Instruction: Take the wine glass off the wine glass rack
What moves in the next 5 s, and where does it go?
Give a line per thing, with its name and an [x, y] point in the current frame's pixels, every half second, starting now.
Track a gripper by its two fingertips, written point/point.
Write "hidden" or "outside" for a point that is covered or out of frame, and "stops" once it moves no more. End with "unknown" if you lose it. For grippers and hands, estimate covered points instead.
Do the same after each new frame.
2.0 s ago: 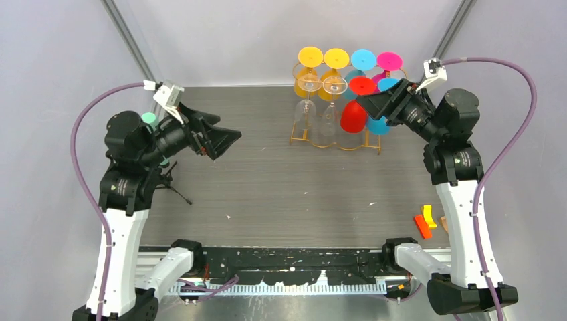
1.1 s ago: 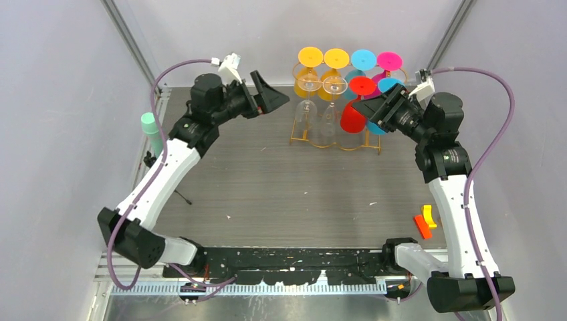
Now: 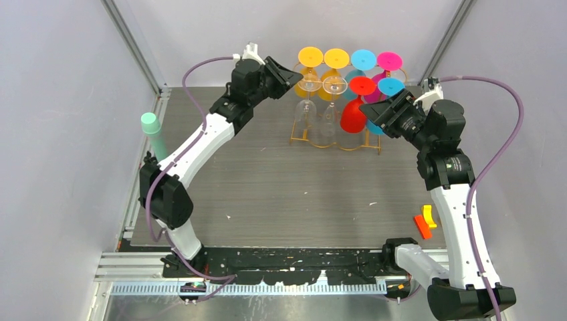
clear wine glass: [306, 108] [303, 104] [303, 104] [302, 106] [301, 109] [300, 124] [294, 135] [292, 141] [291, 138] [295, 122] [295, 116]
robot's left gripper: [297, 79]/[301, 76] [305, 78]/[305, 78] [306, 78]/[307, 78] [302, 80]/[303, 80] [301, 82]/[301, 81] [297, 100]/[297, 100] [284, 110]/[284, 110] [279, 114]/[279, 113] [277, 116]/[275, 106] [255, 133]/[261, 115] [264, 138]/[268, 126]
robot's right gripper: [362, 106]/[371, 114] [363, 106]/[372, 114] [363, 106]/[372, 114] [362, 106]/[371, 114] [355, 105]/[367, 114] [327, 121]/[337, 121] [299, 134]/[311, 123] [285, 137]/[291, 127] [281, 125]/[281, 125] [310, 93]/[311, 93] [304, 95]/[304, 95]

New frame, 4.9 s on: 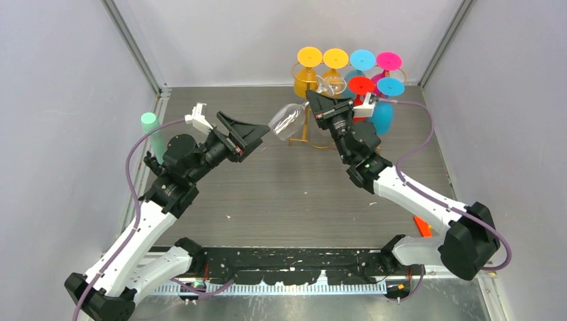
clear wine glass: [296, 115] [294, 116] [294, 114] [295, 112] [295, 112] [295, 112] [287, 110] [250, 104] [233, 120] [244, 120] [235, 120]
robot's left gripper: [261, 139]/[267, 127] [275, 136]/[276, 124] [276, 128]/[275, 121] [278, 122]/[277, 120] [279, 119]/[278, 117] [279, 117]/[278, 116] [273, 113]/[272, 112] [245, 107]/[246, 106] [237, 126]/[239, 126] [250, 119]/[252, 119] [244, 117]/[246, 117]
robot's right gripper: [308, 92]/[308, 93] [301, 90]/[302, 91] [302, 90]/[302, 91] [305, 91]/[305, 91] [307, 92]/[307, 93] [305, 93]/[305, 97] [303, 95]/[306, 104] [312, 98]/[317, 106] [315, 103]/[324, 112] [321, 113]/[333, 119] [335, 118]/[351, 123]

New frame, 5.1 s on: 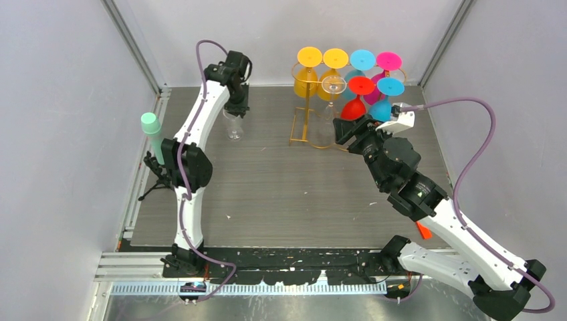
robot's left gripper: [241, 116]/[243, 116] [235, 118]/[244, 118] [221, 106]/[248, 106] [236, 103]/[261, 105] [242, 113]/[264, 116] [240, 117]/[261, 122] [234, 114]/[256, 120] [228, 114]/[252, 118] [224, 114]/[249, 118] [216, 111]/[242, 115] [220, 114]/[245, 118]
robot's right gripper: [336, 119]/[352, 124] [337, 119]/[355, 123] [338, 121]/[358, 125] [331, 86]/[357, 89] [344, 92]/[353, 100] [341, 85]/[346, 93] [341, 85]/[343, 89] [340, 81]/[341, 86] [341, 84]/[341, 84] [346, 84]/[346, 84] [340, 87]/[340, 88]

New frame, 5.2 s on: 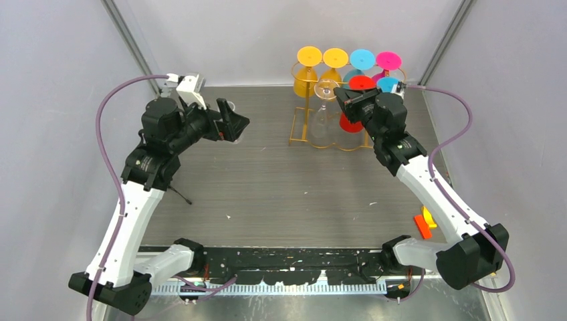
clear champagne flute: [322, 116] [308, 126] [293, 134] [281, 141] [279, 131] [265, 108] [254, 95] stops
robot's left gripper: [223, 114]/[248, 119] [253, 117]/[271, 130] [290, 112]/[298, 128] [297, 119]/[299, 125] [294, 119]/[295, 120] [266, 78]/[267, 78] [239, 64]/[239, 63] [235, 64]/[236, 63] [233, 65]/[234, 64] [239, 66]/[239, 65] [240, 72]/[240, 71]
robot's right gripper: [336, 91]/[336, 91] [325, 103]/[325, 104] [307, 110]/[307, 110] [302, 111]/[302, 112] [303, 103]/[301, 115] [299, 111]/[298, 125] [281, 123]/[282, 129] [283, 115]/[283, 116] [285, 119]/[284, 120] [288, 114]/[286, 119] [278, 108]/[277, 111]

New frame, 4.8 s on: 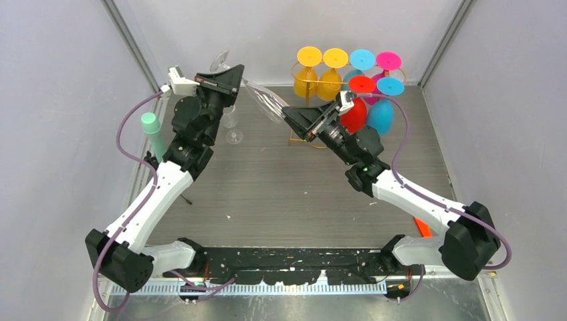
clear champagne flute: [257, 94] [254, 97] [255, 100] [268, 102] [269, 122] [266, 126] [265, 124] [267, 122] [271, 119] stops
robot's left gripper: [240, 67]/[240, 66] [233, 73]/[234, 71] [233, 97]/[241, 81] [221, 123]/[240, 117] [200, 133]/[227, 132] [181, 146]/[210, 144] [180, 150]/[210, 148] [182, 151]/[211, 149] stops
robot's right gripper: [283, 109]/[282, 113] [273, 107]/[273, 107] [272, 108]/[272, 108] [279, 106]/[280, 106] [274, 133]/[274, 133] [266, 137]/[267, 137] [265, 136]/[268, 133] [264, 135]/[271, 129] [259, 133]/[274, 119] [255, 128]/[270, 115] [256, 122]/[267, 111]

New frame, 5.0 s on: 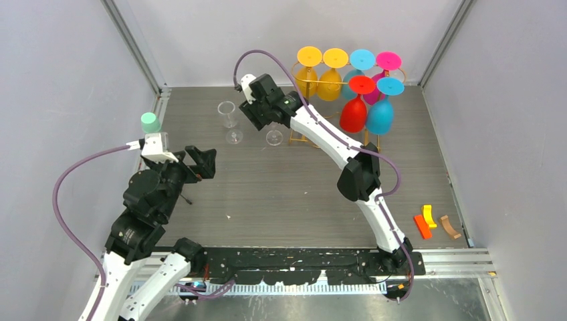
red wine glass: [355, 108] [355, 108] [355, 108] [355, 108] [355, 108] [355, 108] [356, 108] [357, 107] [359, 108] [358, 110] [351, 119]
robot's left gripper: [186, 151]/[215, 148] [188, 151]/[217, 148] [189, 151]/[218, 147] [196, 148]/[224, 148] [217, 146]/[243, 150] [227, 149]/[251, 154] [226, 150]/[251, 154] [227, 150]/[251, 154] [227, 150]/[251, 154] [226, 150]/[250, 153] [235, 151]/[257, 150]
robot's right gripper: [256, 122]/[267, 111] [255, 119]/[269, 104] [253, 102]/[269, 89] [308, 82]/[334, 71] [377, 81]/[402, 85] [385, 78]/[392, 88] [373, 82]/[377, 91] [372, 82]/[373, 87] [372, 85]/[372, 85] [380, 83]/[380, 83] [367, 96]/[367, 96]

